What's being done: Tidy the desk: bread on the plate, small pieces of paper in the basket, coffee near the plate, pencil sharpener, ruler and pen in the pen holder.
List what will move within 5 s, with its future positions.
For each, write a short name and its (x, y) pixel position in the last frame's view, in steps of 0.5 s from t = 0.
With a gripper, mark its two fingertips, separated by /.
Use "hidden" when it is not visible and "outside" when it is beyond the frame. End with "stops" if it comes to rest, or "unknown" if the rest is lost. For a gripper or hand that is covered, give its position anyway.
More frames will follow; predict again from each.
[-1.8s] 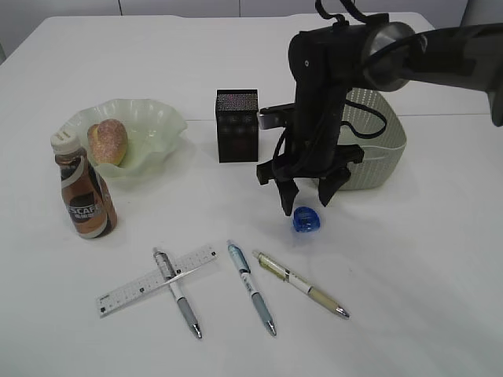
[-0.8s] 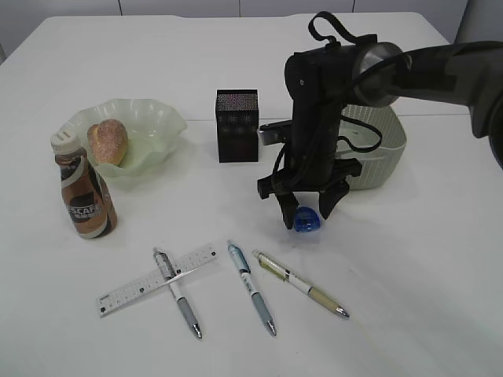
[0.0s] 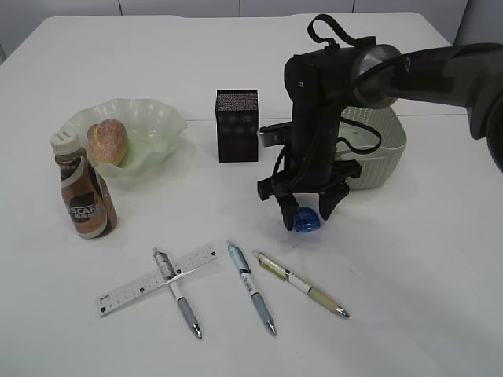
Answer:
blue pencil sharpener: (307, 220) (307, 220) (307, 220) (307, 220) (306, 215) (304, 195) (292, 159) (276, 115) (260, 77) (244, 51) (239, 49)
robot's right gripper: (289, 227)/(321, 217) (289, 227)/(321, 217) (289, 232)/(321, 222) (291, 231)/(320, 223) (295, 230)/(316, 224) (290, 214)/(311, 208) (298, 203)/(319, 196) (286, 154)/(307, 146) (252, 82)/(273, 75) (233, 47)/(255, 42) (225, 66)/(246, 61)

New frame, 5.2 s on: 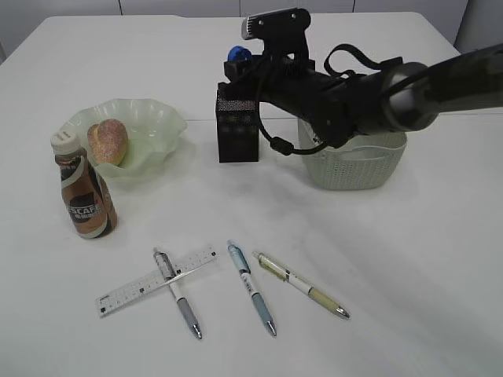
blue pencil sharpener: (240, 57) (234, 63) (237, 73) (238, 76) hidden hidden hidden hidden hidden hidden hidden
robot's right gripper: (227, 70)/(247, 65) (224, 77)/(243, 71) (228, 88)/(246, 83) (228, 89)/(246, 83) (228, 89)/(246, 83) (228, 89)/(246, 83) (225, 94)/(250, 87) (230, 91)/(256, 84) (263, 16)/(295, 11) (317, 49)/(355, 46) (334, 89)/(374, 84)

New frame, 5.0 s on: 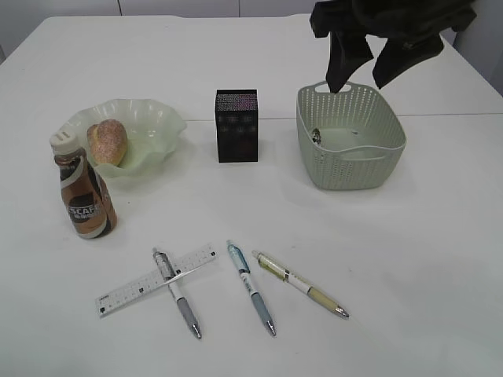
robot's left gripper: outside outside/(12, 193) (111, 213)/(122, 241) (140, 245)/(151, 272) (138, 257)/(147, 284) (138, 269)/(147, 295) (145, 264)/(156, 289) (150, 264)/(161, 288) (153, 269)/(163, 290) (155, 273)/(161, 285) (157, 270)/(163, 282)
robot's right gripper: (334, 89)/(374, 84) (335, 88)/(375, 84) (347, 87)/(387, 80) (353, 85)/(393, 77) (356, 85)/(396, 76) (357, 85)/(397, 76) (357, 85)/(397, 76) (361, 83)/(401, 73) (363, 83)/(404, 72) stops

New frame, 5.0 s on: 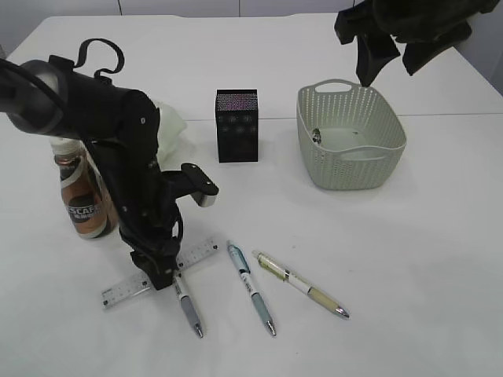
clear ruler: (160, 273) (152, 277) (171, 231) (188, 188) (205, 146) (208, 98) (207, 55) (226, 28) (240, 53) (246, 72) (247, 86)
robot's left gripper: (157, 270)/(163, 282) (150, 270)/(158, 280) (164, 232)/(175, 240) (190, 162)/(204, 166) (205, 139)/(219, 142) (203, 109)/(217, 113) (198, 55)/(213, 58) (221, 31)/(236, 34) (237, 55)/(251, 57) (245, 65)/(258, 67) (238, 71)/(251, 73)
robot's right gripper: (365, 82)/(405, 71) (365, 82)/(406, 71) (365, 82)/(406, 71) (365, 82)/(406, 71) (369, 80)/(409, 69) (378, 77)/(419, 64) (378, 77)/(419, 63) (379, 76)/(420, 63) (384, 74)/(425, 60) stops

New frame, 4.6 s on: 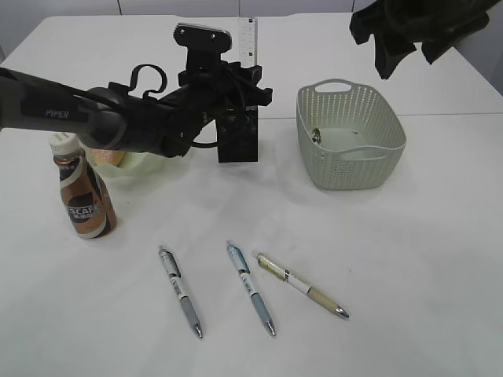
clear ruler: (248, 75) (246, 88) (245, 101) (245, 109) stops
robot's left gripper: (245, 68)/(258, 70) (239, 71)/(251, 73) (238, 81)/(252, 83) (234, 81)/(255, 85) (225, 44)/(249, 47) (176, 30)/(203, 34) (44, 46)/(78, 54) outside outside stops
robot's right gripper: (384, 74)/(425, 60) (385, 74)/(425, 59) (385, 74)/(426, 59) (385, 74)/(426, 59) (385, 74)/(426, 59) (367, 81)/(408, 70) (332, 91)/(372, 84) (322, 159)/(360, 146) (324, 212)/(356, 192) (295, 256)/(320, 235) (299, 288)/(321, 266)

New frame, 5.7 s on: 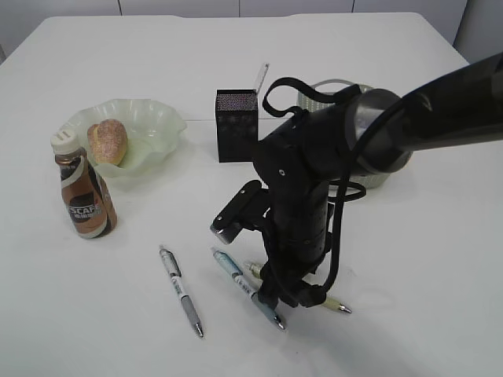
grey pen: (181, 291) (181, 291) (181, 291) (181, 291) (181, 291) (181, 291) (181, 291) (166, 298) (162, 300) stops
blue pen: (248, 288) (248, 288) (248, 288) (248, 288) (248, 288) (248, 288) (244, 291) (234, 306) (232, 310) stops
yellow-green pen: (298, 288) (298, 288) (298, 288) (298, 288) (298, 288) (298, 288) (293, 296) (293, 298) (277, 257) (256, 207) (237, 200)
robot's right gripper: (290, 304)/(306, 274) (284, 312)/(300, 281) (283, 309)/(295, 284) (285, 307)/(296, 282) (286, 305)/(297, 280) (285, 307)/(296, 282) (285, 308)/(294, 288) (289, 302)/(292, 296) (289, 289)/(293, 284) (251, 208)/(256, 204) (230, 192)/(237, 189)

